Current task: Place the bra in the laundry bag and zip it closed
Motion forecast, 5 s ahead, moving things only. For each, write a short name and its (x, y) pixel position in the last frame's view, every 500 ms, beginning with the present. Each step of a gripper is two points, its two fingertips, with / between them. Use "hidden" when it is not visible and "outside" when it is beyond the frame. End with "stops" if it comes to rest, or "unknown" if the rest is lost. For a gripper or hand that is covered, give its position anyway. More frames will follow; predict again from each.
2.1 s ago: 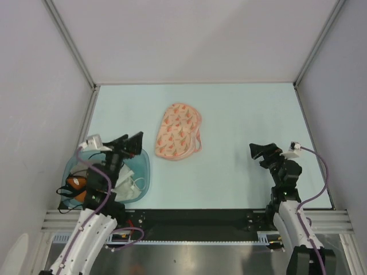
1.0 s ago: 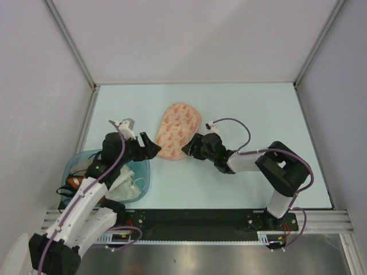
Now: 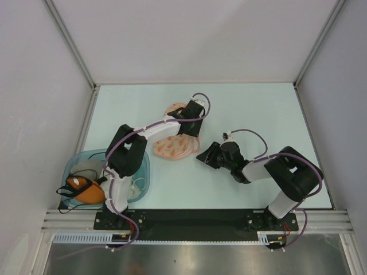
pink patterned laundry bag: (177, 132) (178, 132) (181, 133) (191, 140) (192, 142) (192, 143) (192, 143) (192, 143) (193, 143) (197, 132) (199, 131)
robot's left gripper: (188, 131)/(195, 133) (190, 133)/(190, 133) (192, 122)/(192, 122) (192, 129)/(192, 129) (150, 119)/(162, 118) (110, 151)/(130, 142) (91, 174)/(108, 158) (84, 173)/(99, 154) (79, 177)/(92, 159) (78, 184)/(90, 166) (85, 181)/(85, 181)
robot's right gripper: (197, 157)/(201, 159) (196, 157)/(201, 159) (195, 156)/(202, 160) (206, 162)/(206, 162) (226, 154)/(226, 154) (221, 159)/(236, 162) (214, 167)/(228, 167) (206, 157)/(219, 158) (182, 144)/(198, 144) (188, 131)/(203, 130) (188, 112)/(207, 112)

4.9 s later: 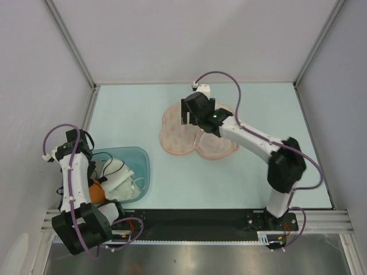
orange bra with black straps: (84, 190) (67, 165) (151, 160) (199, 184) (202, 177) (175, 142) (180, 164) (188, 172) (193, 172) stops
robot's left gripper: (85, 182)/(87, 178) (54, 152)/(54, 152) (144, 120)/(144, 120) (199, 176)/(199, 176) (198, 177)/(198, 177) (174, 134)/(174, 134) (174, 154)/(174, 154) (191, 160)/(195, 160) (184, 162)/(203, 165) (169, 163)/(186, 152) (168, 166)/(184, 155)
robot's right gripper: (186, 117)/(204, 116) (204, 135)/(222, 135) (206, 154)/(223, 152) (213, 173)/(224, 163) (215, 189)/(220, 174) (214, 169)/(229, 166) (195, 185)/(210, 176) (209, 177)/(226, 176) (221, 174)/(237, 179) (214, 160)/(224, 175) (204, 167)/(210, 182)

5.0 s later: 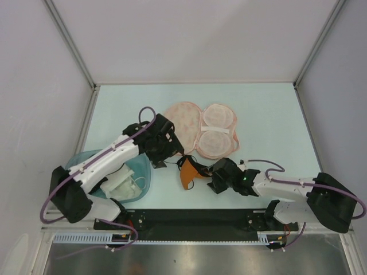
orange bra with black straps: (193, 172) (194, 173) (208, 170) (204, 165) (204, 164) (200, 151) (193, 129) (198, 125) (204, 125) (207, 125) (210, 127)
robot's left gripper: (166, 165)/(182, 154) (157, 162)/(172, 156) (171, 152)/(183, 155) (180, 141)/(188, 154) (184, 147)/(191, 159) (170, 132)/(183, 139) (169, 130)/(184, 136) (168, 129)/(183, 134) (168, 131)/(183, 136) (168, 132)/(183, 137) (170, 135)/(184, 139)
robot's right gripper: (204, 169)/(208, 183) (206, 177)/(206, 177) (214, 159)/(214, 159) (210, 153)/(210, 153) (204, 158)/(204, 158) (201, 134)/(201, 134) (198, 117)/(198, 117) (202, 116)/(202, 116) (212, 114)/(212, 114) (214, 117)/(214, 117) (221, 120)/(221, 120)

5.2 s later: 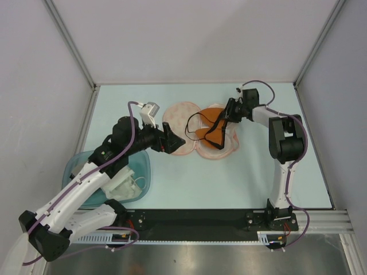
pink patterned laundry bag: (199, 131) (199, 131) (199, 131) (199, 131) (199, 131) (199, 131) (199, 131) (199, 131) (199, 130) (202, 128) (208, 128)
robot's left gripper: (170, 136)/(184, 140) (170, 141)/(184, 144) (169, 144)/(183, 147) (168, 144)/(182, 147) (168, 144)/(183, 140) (162, 129)/(173, 120) (154, 127)/(164, 124) (159, 127)/(166, 126) (163, 124)/(163, 124) (174, 113)/(174, 113) (189, 105)/(189, 105)
robot's right gripper: (219, 118)/(224, 120) (226, 121)/(240, 123) (200, 141)/(213, 135) (201, 144)/(207, 140) (202, 146)/(213, 138) (211, 139)/(228, 135) (225, 145)/(243, 144) (226, 151)/(242, 150) (229, 148)/(244, 152) (234, 129)/(242, 133) (231, 130)/(236, 132)

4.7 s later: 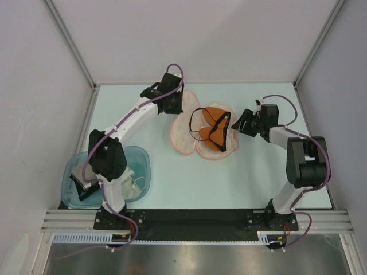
pink patterned laundry bag: (204, 128) (210, 129) (215, 131) (215, 132) (217, 130) (218, 130) (214, 131) stops
robot's left gripper: (180, 112)/(180, 112) (193, 104)/(193, 104) (206, 113)/(206, 113) (219, 122)/(219, 122) (232, 131)/(232, 131) (232, 134)/(232, 134) (226, 137)/(233, 139) (220, 120)/(232, 124) (182, 135)/(194, 137) (178, 134)/(190, 136) (177, 132)/(189, 133)
robot's right gripper: (233, 127)/(240, 130) (230, 131)/(234, 132) (227, 132)/(230, 133) (224, 132)/(227, 134) (225, 132)/(228, 134) (232, 133)/(239, 136) (233, 134)/(241, 138) (230, 139)/(241, 143) (214, 136)/(222, 139) (206, 129)/(212, 132) (215, 127)/(215, 127)

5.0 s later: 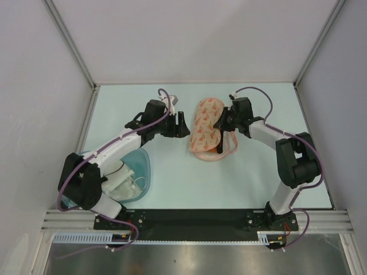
robot's left gripper: (177, 132)/(189, 133) (187, 132)/(199, 131) (193, 128)/(204, 128) (208, 133)/(214, 134) (206, 138)/(215, 140) (206, 131)/(215, 133) (199, 137)/(211, 139) (218, 127)/(226, 132) (214, 131)/(220, 135) (217, 130)/(217, 130) (206, 110)/(206, 110)
robot's right gripper: (215, 126)/(215, 126) (228, 134)/(228, 134) (225, 135)/(225, 135) (223, 135)/(225, 136) (220, 135)/(225, 137) (221, 128)/(230, 131) (219, 131)/(228, 134) (235, 132)/(244, 139) (242, 132)/(250, 139) (234, 135)/(240, 139) (216, 129)/(219, 132)

